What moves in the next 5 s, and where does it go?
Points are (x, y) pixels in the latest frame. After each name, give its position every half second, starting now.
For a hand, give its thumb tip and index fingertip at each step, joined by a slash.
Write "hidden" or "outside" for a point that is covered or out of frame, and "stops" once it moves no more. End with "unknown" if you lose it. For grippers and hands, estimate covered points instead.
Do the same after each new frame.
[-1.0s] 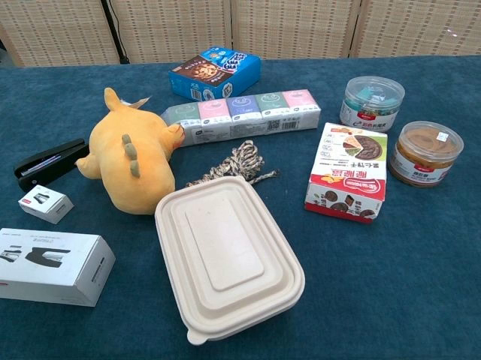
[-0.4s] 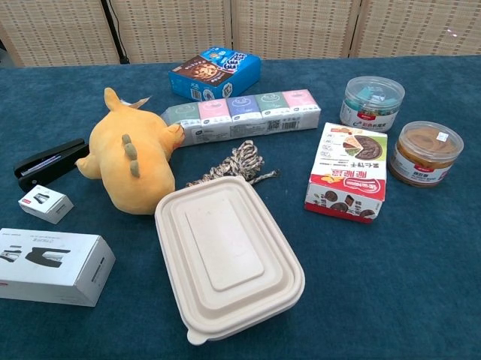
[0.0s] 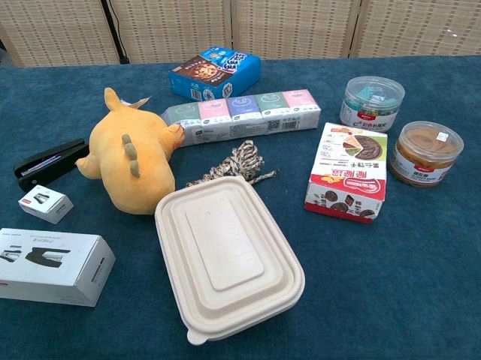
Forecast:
yellow plush dinosaur: (132, 155) (132, 155) (132, 155) (132, 156) (132, 152) (130, 142) (131, 147) (132, 151) (133, 152) (132, 145) (129, 139)
five-fingered robot hand: outside (56, 169)/(112, 76) (144, 190)/(205, 108) (181, 208)/(226, 135) (185, 183)/(217, 123) (178, 144)/(200, 94) (156, 145)/(200, 85) (161, 175)/(217, 106) (171, 178)/(210, 121) (171, 149)/(195, 107) (165, 133)/(184, 96)

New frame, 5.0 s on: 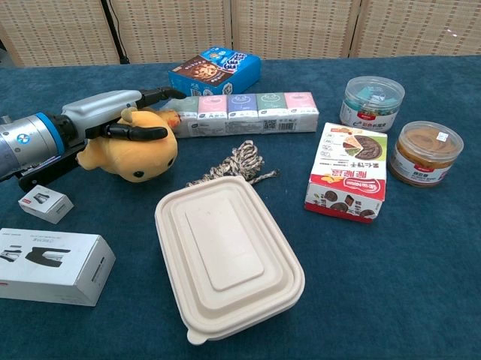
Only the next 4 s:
yellow plush dinosaur: (129, 139) (133, 148) (135, 152) (134, 152) (132, 146) (132, 144) (136, 149) stops
five-fingered robot hand: (165, 133)/(184, 96) (144, 136)/(186, 86) (150, 162)/(212, 102) (183, 180)/(227, 127) (176, 149)/(204, 108) (165, 121)/(189, 85) (148, 95)/(182, 55) (76, 48)/(146, 10) outside

